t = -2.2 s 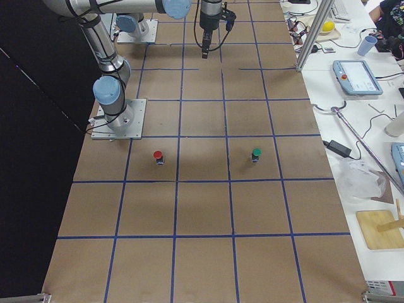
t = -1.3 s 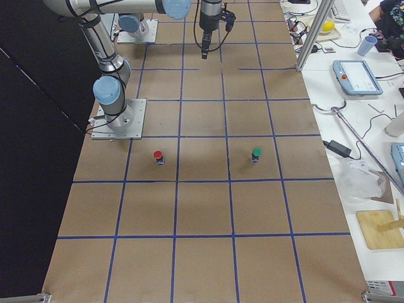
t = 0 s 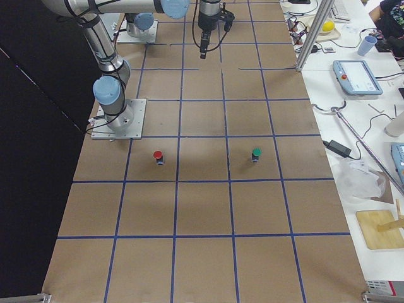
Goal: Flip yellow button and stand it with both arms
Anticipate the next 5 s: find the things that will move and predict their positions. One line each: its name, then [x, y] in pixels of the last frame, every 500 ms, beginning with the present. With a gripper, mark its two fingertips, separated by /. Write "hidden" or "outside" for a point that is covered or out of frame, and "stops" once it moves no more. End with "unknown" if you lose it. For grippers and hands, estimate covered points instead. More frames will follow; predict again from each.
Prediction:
robot's left gripper: outside/[209, 2] [208, 2]/[209, 8] [206, 6]/[207, 12] [206, 7]/[207, 12] [206, 7]/[207, 12] [206, 9]/[206, 12] [207, 8]/[208, 10] [211, 9]/[213, 11] [218, 16]/[221, 16] [223, 15]/[228, 14] [222, 6]/[228, 4]
robot's right gripper: [206, 46]/[203, 58] [210, 44]/[200, 55] [212, 41]/[199, 51] [210, 38]/[195, 48] [209, 40]/[195, 49] [209, 42]/[194, 51] [209, 42]/[194, 52] [210, 39]/[195, 49] [216, 38]/[198, 46] [220, 39]/[202, 46] [227, 30]/[207, 35]

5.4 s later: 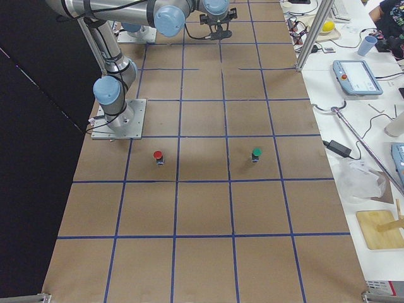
robot's right gripper: [229, 19]/[209, 22] [228, 8]/[208, 12] [226, 2]/[206, 6] outside/[206, 2] outside/[207, 2] outside/[208, 2] outside/[211, 1] outside/[213, 1] [222, 0]/[213, 1] [229, 14]/[220, 17] [222, 45]/[216, 51]

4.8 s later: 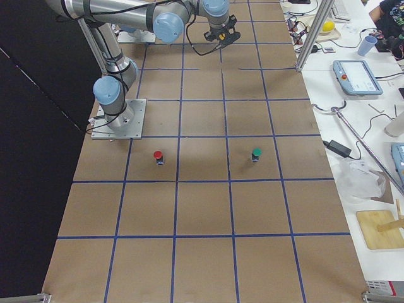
yellow push button: [220, 37] [217, 63] [215, 89] [212, 113] [213, 120] [214, 128] [214, 134] [214, 139] [213, 144] [212, 148] [210, 151]
robot's left gripper: outside [222, 1]/outside outside outside outside stops
robot's right gripper: [226, 33]/[218, 38] [217, 62]/[213, 69] [216, 91]/[215, 99] [217, 106]/[218, 114] [218, 115]/[220, 122] [218, 125]/[217, 133] [217, 132]/[213, 138] [220, 138]/[214, 143] [218, 144]/[211, 148] [217, 151]/[209, 154] [215, 153]/[206, 155]

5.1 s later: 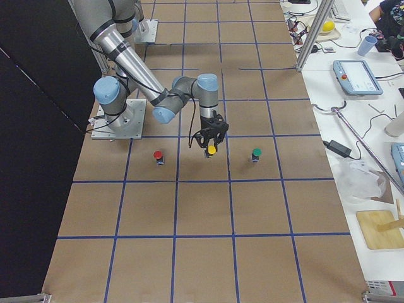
robot's right gripper: [215, 152]/[207, 155] [217, 153]/[209, 155] [221, 159]/[213, 160] [220, 152]/[212, 155] [219, 153]/[211, 155] [217, 153]/[209, 155] [218, 152]/[206, 155] [223, 147]/[207, 153] [231, 140]/[215, 146] [234, 117]/[219, 125] [230, 85]/[218, 95]

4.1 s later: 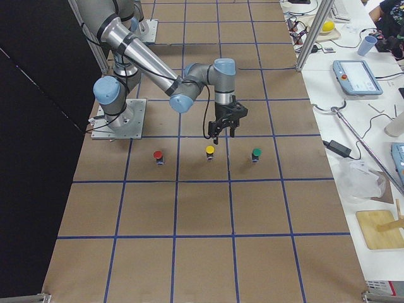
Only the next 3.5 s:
robot's right gripper: [232, 138]/[216, 144] [233, 112]/[219, 120] [229, 81]/[218, 91] [223, 61]/[217, 73] [216, 48]/[212, 61] [210, 47]/[208, 60] stops

